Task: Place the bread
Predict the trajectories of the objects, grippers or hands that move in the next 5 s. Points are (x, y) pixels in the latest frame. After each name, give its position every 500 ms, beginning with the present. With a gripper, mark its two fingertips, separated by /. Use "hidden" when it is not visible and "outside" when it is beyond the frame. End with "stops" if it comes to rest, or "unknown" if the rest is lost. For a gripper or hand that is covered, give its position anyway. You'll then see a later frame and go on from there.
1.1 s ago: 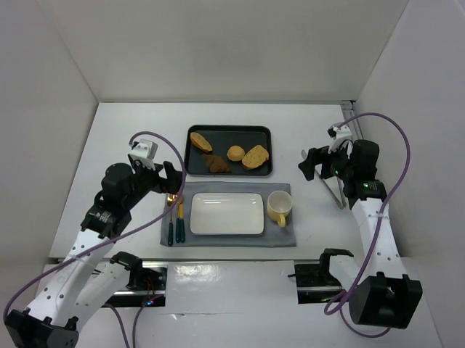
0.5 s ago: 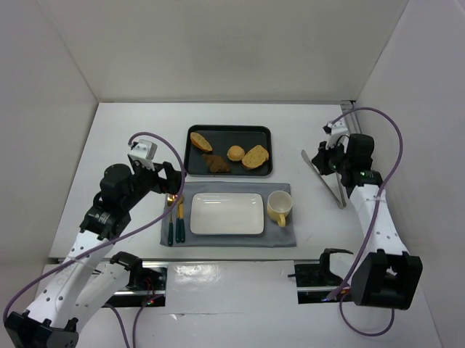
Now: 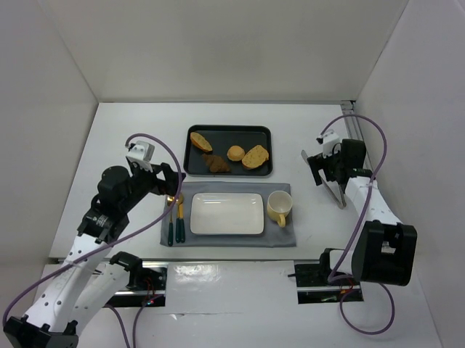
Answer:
metal tongs: (329, 177) (329, 177) (329, 177) (332, 177) (337, 169) (318, 146) (269, 136) (243, 138) (226, 135) (218, 144) (219, 147)
robot's right gripper: (315, 174)/(337, 165) (320, 182)/(341, 174) (320, 189)/(340, 181) (325, 185)/(340, 180) (336, 185)/(340, 184) (317, 151)/(324, 147) (269, 142)/(275, 133) (244, 145)/(250, 136) (227, 144)/(231, 135) (220, 152)/(224, 143) (223, 158)/(227, 149)

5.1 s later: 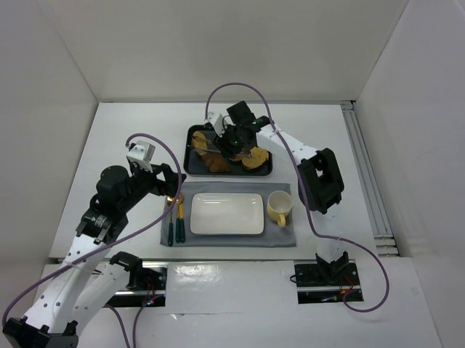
metal tongs: (219, 148) (219, 147) (219, 147) (222, 146) (236, 170) (255, 202) (258, 205) (260, 195) (283, 166) (331, 158) (325, 170)
narrow oval bread slice: (200, 143) (200, 142) (197, 139) (193, 135) (197, 162) (214, 202) (220, 209) (225, 213) stops
robot's right gripper: (223, 156)/(228, 147) (224, 157)/(230, 147) (225, 156)/(227, 152) (225, 147)/(227, 143) (248, 176)/(249, 171) (262, 205)/(263, 200) (265, 209)/(265, 201) (265, 210)/(266, 199) (285, 165)/(290, 155) (327, 168)/(336, 166) (321, 178)/(331, 177)

